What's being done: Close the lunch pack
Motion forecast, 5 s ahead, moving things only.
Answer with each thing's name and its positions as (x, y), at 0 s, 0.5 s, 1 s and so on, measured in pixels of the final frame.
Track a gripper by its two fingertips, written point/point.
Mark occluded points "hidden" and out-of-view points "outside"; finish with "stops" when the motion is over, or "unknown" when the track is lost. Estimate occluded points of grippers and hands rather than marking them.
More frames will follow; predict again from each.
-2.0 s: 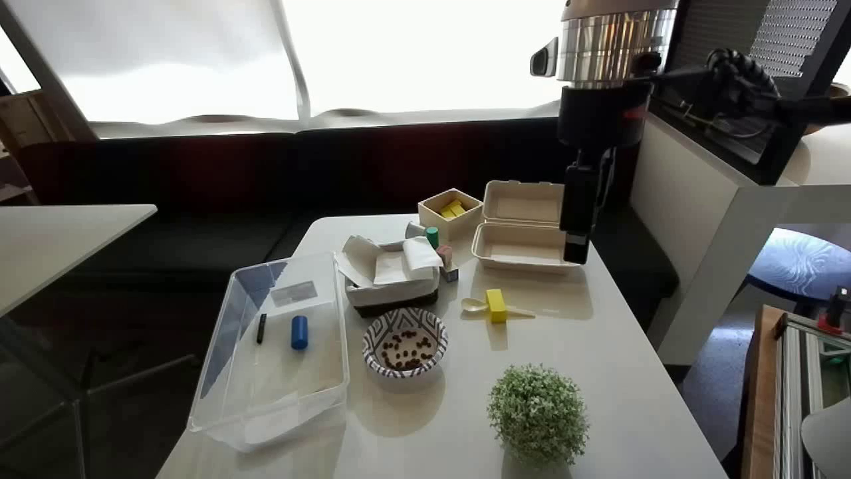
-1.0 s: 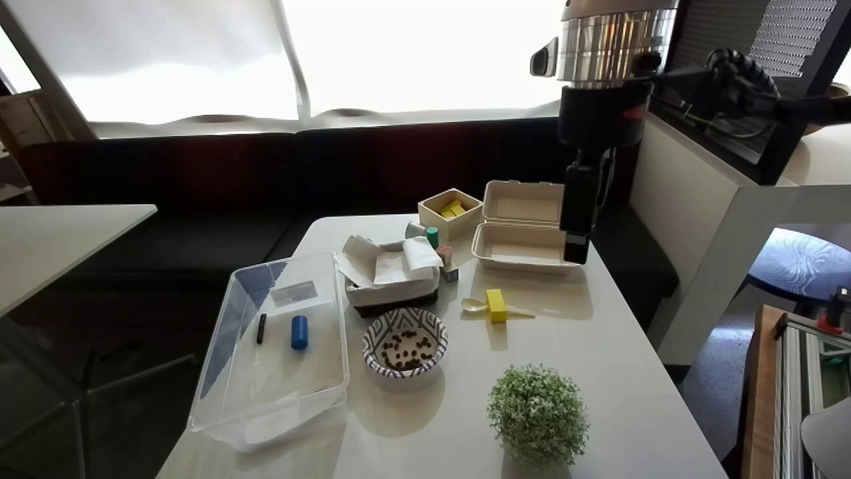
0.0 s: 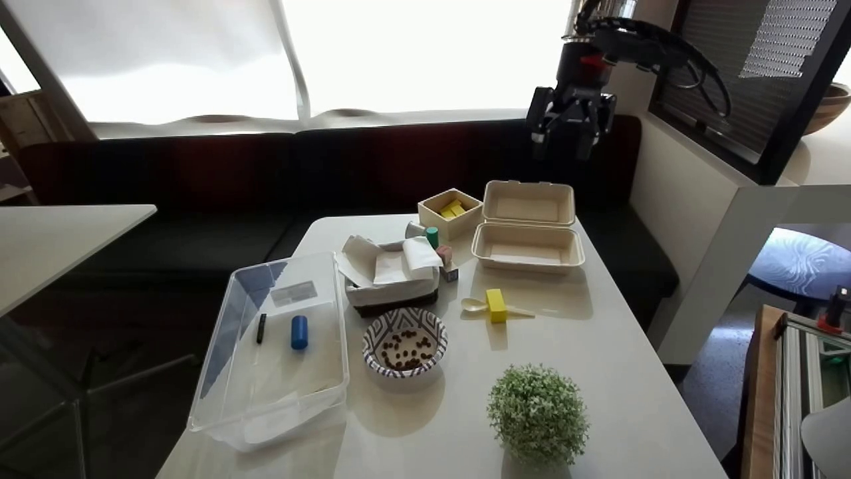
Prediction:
gripper: (581, 159)/(541, 159) (551, 148)/(509, 141) (550, 150)/(511, 146) (556, 152)/(518, 150) (547, 145)/(513, 140) (531, 158)/(515, 156) (526, 177)/(526, 177) (537, 186)/(537, 186) (543, 188)/(543, 188) (539, 180)/(538, 180) (533, 176)/(533, 176)

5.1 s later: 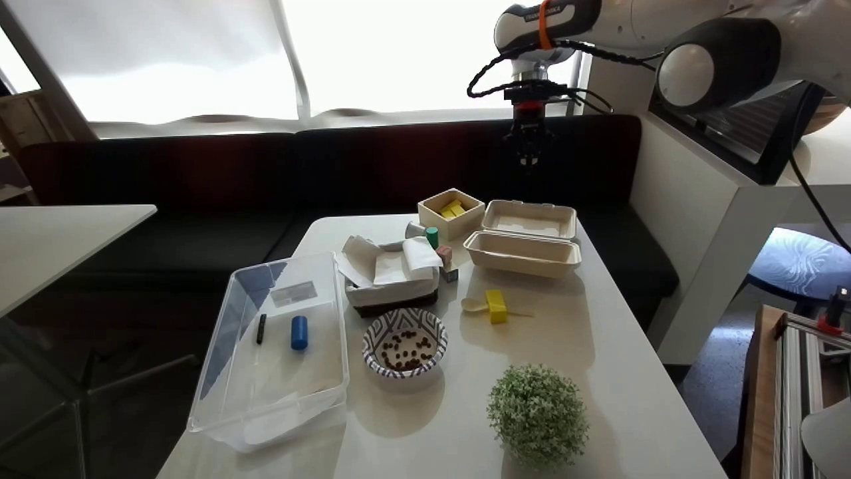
gripper: (531, 175)/(531, 175) (528, 174)/(524, 174) (549, 183)/(528, 181) (553, 200)/(524, 197) (554, 208)/(523, 206) (558, 212)/(526, 211) (558, 214)/(526, 213) (556, 214)/(523, 213) (552, 202)/(517, 199) (553, 193)/(516, 190) (556, 189)/(517, 187)

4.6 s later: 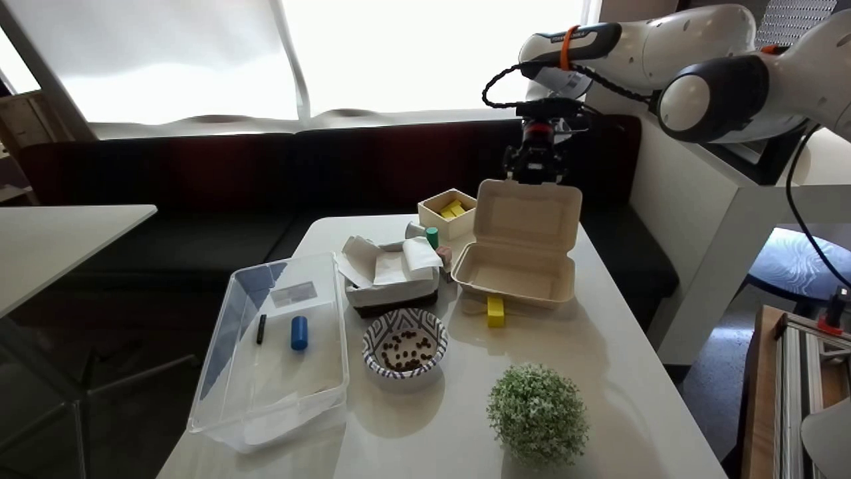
beige clamshell lunch pack: (520, 243) (520, 244) (520, 245) (521, 246) (523, 247) (523, 256) (523, 263) (523, 268) (523, 274) (524, 281) (526, 289)
gripper: (554, 192)/(516, 189) (556, 189)/(516, 187) (555, 186)/(515, 185) (551, 192)/(510, 193) (552, 193)/(511, 194) (551, 203)/(509, 204) (546, 215)/(504, 214) (549, 214)/(507, 214) (556, 220)/(513, 223) (562, 235)/(518, 244) (565, 248)/(520, 264)

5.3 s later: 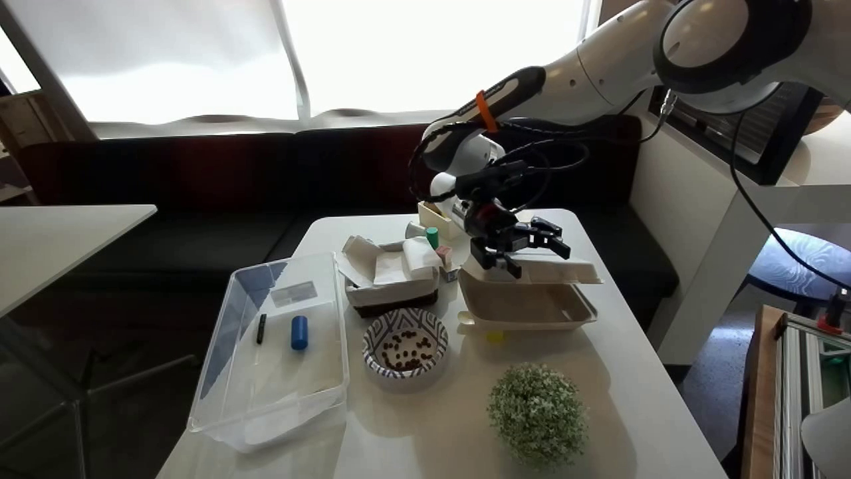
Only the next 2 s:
gripper: (568, 256)/(524, 274) (562, 267)/(518, 284) (535, 280)/(488, 292) (536, 262)/(488, 273) (542, 205)/(494, 216)

